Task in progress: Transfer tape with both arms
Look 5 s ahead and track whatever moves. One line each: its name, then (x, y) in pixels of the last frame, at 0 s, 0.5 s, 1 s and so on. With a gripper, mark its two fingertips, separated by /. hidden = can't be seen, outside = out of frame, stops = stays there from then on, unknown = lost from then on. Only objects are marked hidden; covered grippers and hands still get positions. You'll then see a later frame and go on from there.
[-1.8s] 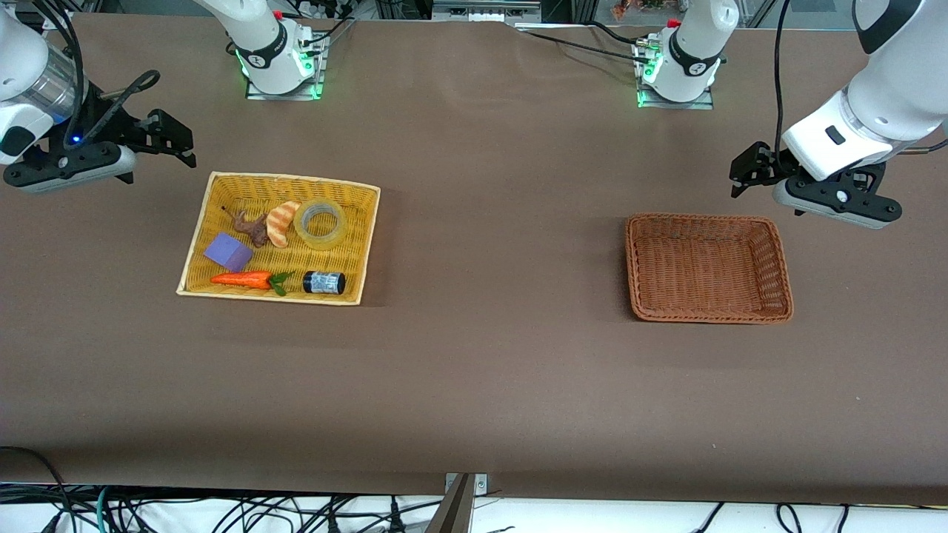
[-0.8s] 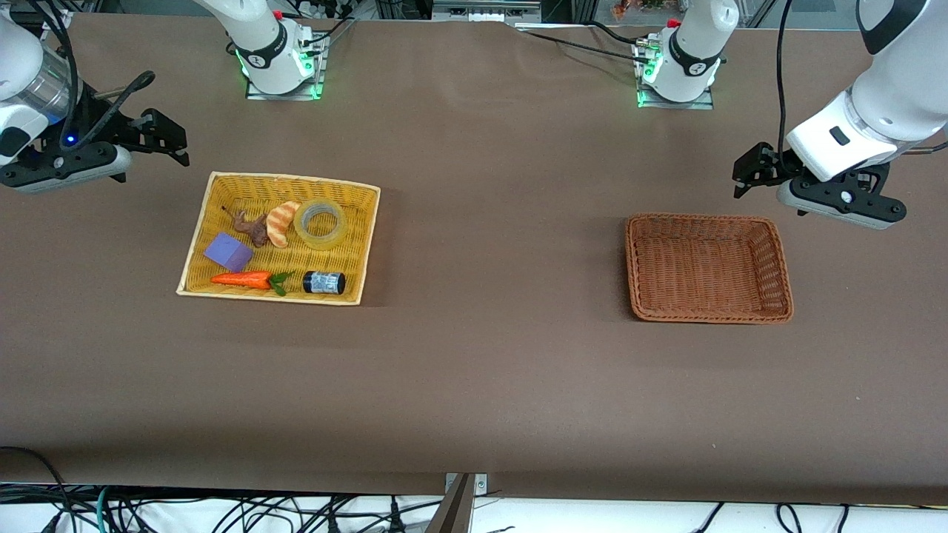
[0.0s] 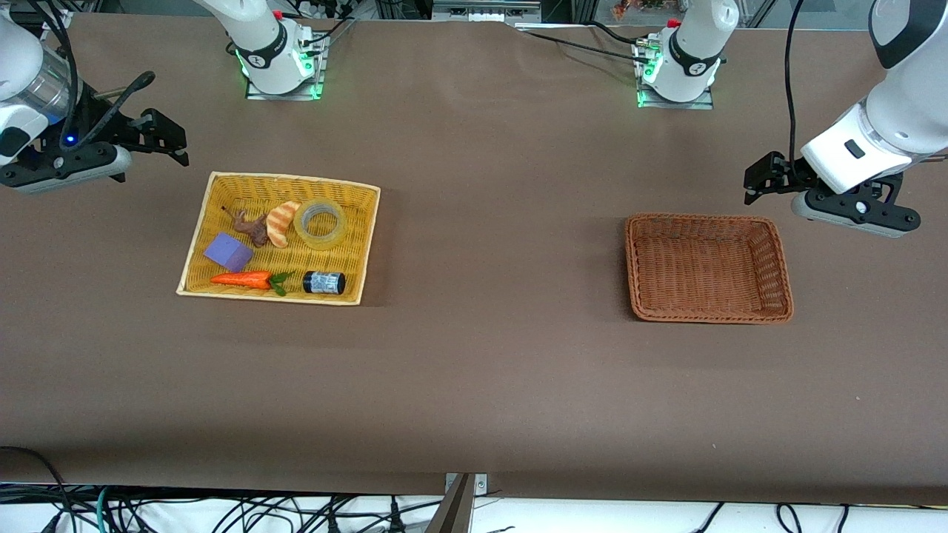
robot's right gripper: (125, 176)/(184, 162) (123, 176)/(181, 162) (110, 176)/(170, 163) (106, 176)/(166, 163) (105, 176)/(166, 163) (80, 175)/(141, 165) (94, 171)/(153, 159) (207, 197)/(258, 186) (262, 216)/(304, 209) (275, 221)/(313, 215) (286, 223)/(307, 220)

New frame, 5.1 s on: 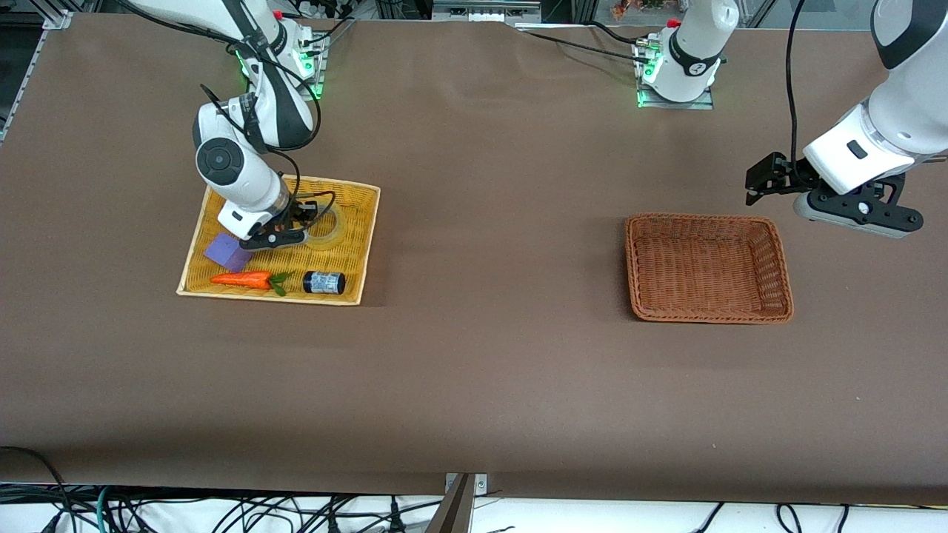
yellowish tape roll: (320, 222) (323, 229) (408, 234) (494, 239) (535, 243) stops
robot's left gripper: (751, 199)/(809, 213) (751, 199)/(809, 213) (754, 202)/(813, 216) (759, 211)/(820, 225) (758, 211)/(819, 225) (758, 210)/(819, 225) (755, 209)/(815, 224) (748, 205)/(808, 221) (746, 204)/(806, 220) (666, 194)/(716, 217) (581, 223)/(617, 248)
robot's right gripper: (290, 224)/(304, 222) (292, 234)/(302, 233) (360, 235)/(370, 233) (499, 231)/(508, 230) (511, 238)/(520, 238) (485, 241)/(522, 244) (359, 256)/(410, 251) (208, 217)/(264, 207) (163, 179)/(223, 170) (139, 186)/(198, 180) (128, 193)/(186, 190)

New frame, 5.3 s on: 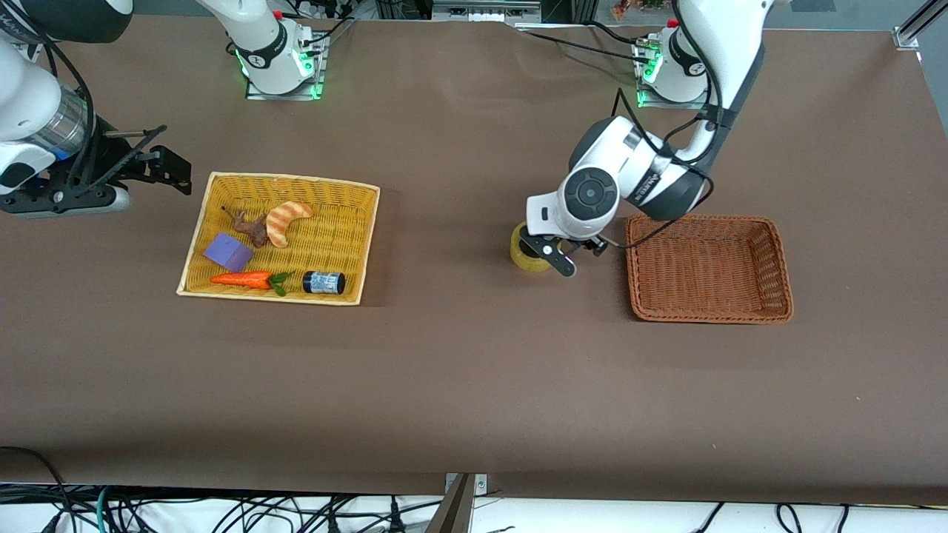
yellowish tape roll: (535, 244) (535, 244) (535, 244) (535, 244) (581, 243) (637, 242) (677, 250) (686, 266) stops
robot's left gripper: (556, 216)/(587, 243) (535, 216)/(559, 246) (539, 231)/(561, 261) (537, 239)/(557, 266) (553, 254)/(558, 261) (619, 247)/(626, 255) (706, 270)/(713, 277) (693, 268)/(712, 291) (729, 230)/(778, 262) (754, 212)/(815, 224) (750, 193)/(807, 203)

